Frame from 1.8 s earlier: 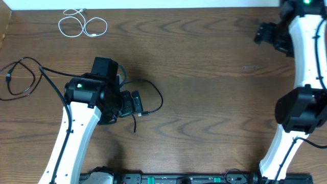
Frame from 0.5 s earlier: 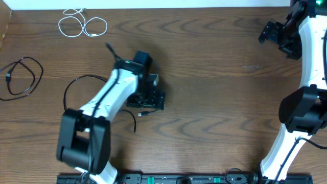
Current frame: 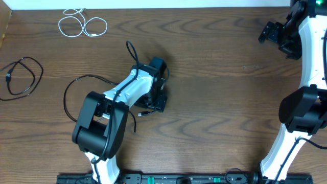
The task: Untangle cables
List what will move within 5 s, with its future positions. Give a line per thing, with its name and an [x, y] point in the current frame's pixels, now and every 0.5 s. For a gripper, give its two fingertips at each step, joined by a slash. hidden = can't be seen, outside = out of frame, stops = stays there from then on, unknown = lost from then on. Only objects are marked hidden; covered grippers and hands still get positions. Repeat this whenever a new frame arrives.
long black cable: [113, 100] [113, 100] [100, 104] [86, 108] [74, 110] [65, 111] [68, 109] stops
robot's left gripper: [146, 107]/[161, 111] [151, 107]/[160, 111] [154, 105]/[155, 105] [132, 97]/[133, 97] [96, 76]/[97, 76] [85, 58]/[86, 57] [81, 69]/[93, 58] [85, 102]/[99, 85] [93, 115]/[103, 96] [97, 114]/[103, 100] [98, 109]/[103, 96]

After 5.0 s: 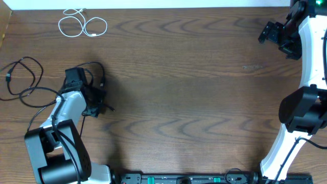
long black cable: [68, 109] [68, 108] [65, 104] [63, 102] [63, 102] stops
robot's left gripper: [98, 109]/[103, 96] [100, 104]/[103, 98] [93, 98]/[94, 98] [97, 86]/[98, 86] [94, 80]/[96, 76] [53, 110]/[53, 109] [58, 143]/[58, 142] [65, 150]/[65, 149] [66, 142]/[65, 141] [71, 127]/[71, 126] [80, 113]/[80, 112]

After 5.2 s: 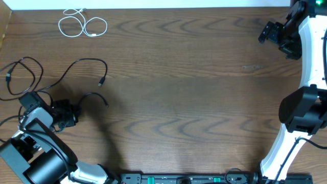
robot's left gripper: [80, 109]/[80, 108] [82, 100]/[82, 99] [84, 91]/[84, 90] [78, 84]/[78, 83] [69, 74]/[69, 73] [96, 69]/[96, 68] [113, 108]/[135, 103] [102, 124]/[128, 122] [102, 128]/[128, 126] [103, 133]/[129, 130] [103, 133]/[130, 133]

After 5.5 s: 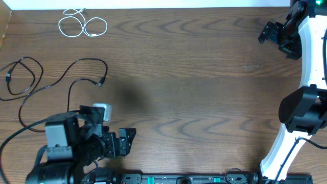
robot's left gripper: [110, 126]/[135, 130] [118, 122]/[142, 129] [115, 126]/[140, 137] [116, 117]/[141, 128] [111, 104]/[138, 114] [110, 100]/[136, 108] [102, 102]/[128, 105] [100, 102]/[126, 104] [95, 103]/[122, 103] stops

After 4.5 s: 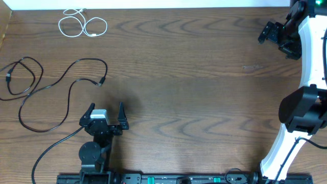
robot's right gripper: [263, 43]/[287, 55] [263, 43]/[287, 55] [265, 43]/[289, 56] [265, 39]/[290, 52] [266, 23]/[297, 34] [294, 12]/outside [276, 44]/[312, 50] [272, 80]/[307, 83] [263, 92]/[296, 93] [257, 95]/[287, 97] [249, 101]/[278, 103]

